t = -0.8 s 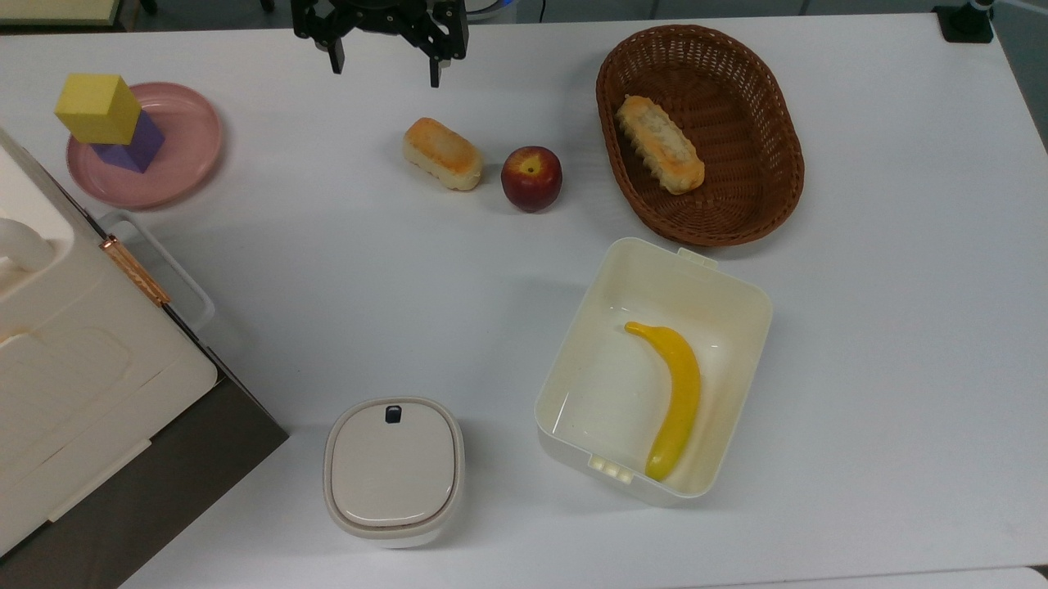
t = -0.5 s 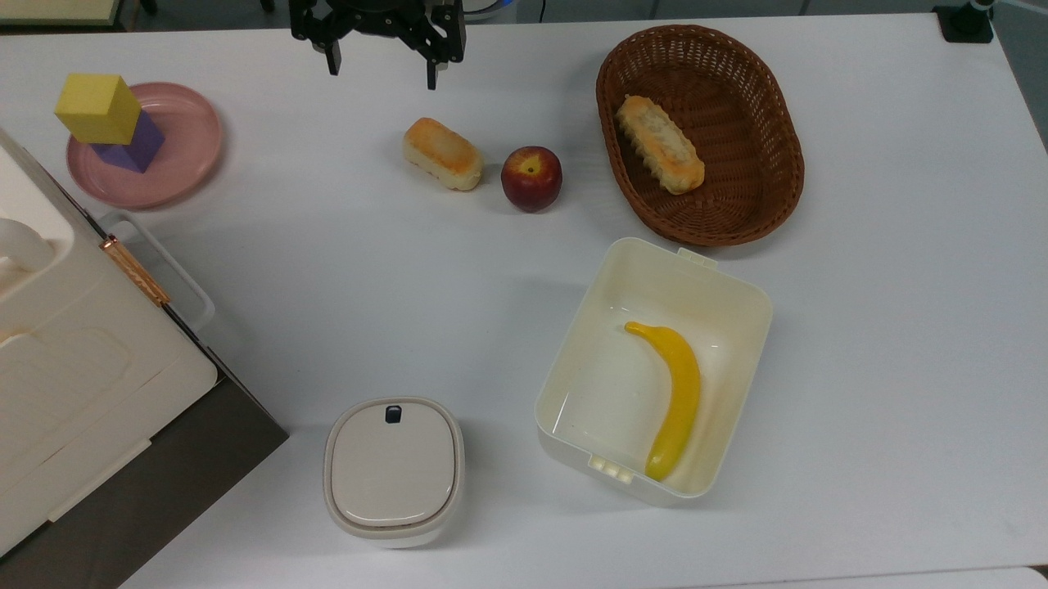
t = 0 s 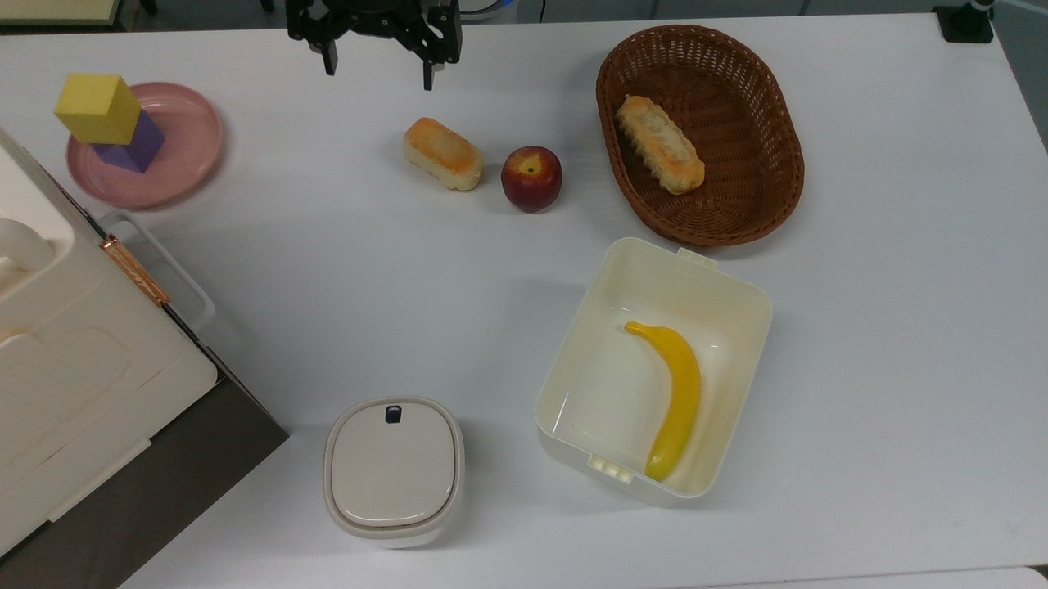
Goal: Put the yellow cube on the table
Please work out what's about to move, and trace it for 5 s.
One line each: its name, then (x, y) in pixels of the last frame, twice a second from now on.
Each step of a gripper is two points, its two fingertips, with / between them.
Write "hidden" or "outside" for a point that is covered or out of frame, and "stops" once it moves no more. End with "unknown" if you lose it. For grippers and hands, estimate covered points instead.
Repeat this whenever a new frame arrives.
yellow cube: (98, 108) (98, 108) (98, 108) (98, 108) (98, 108) (93, 108) (136, 132) (241, 178) (372, 216) (402, 227) (406, 230)
gripper: (335, 68)/(424, 81) (244, 45)/(334, 60) outside (24, 10)/(105, 16) (49, 81)/(123, 82) (79, 104)/(128, 103) (78, 103)/(130, 103) (219, 170)/(271, 171) (354, 206)/(404, 208) (374, 215)/(431, 216) (383, 207)/(462, 207)

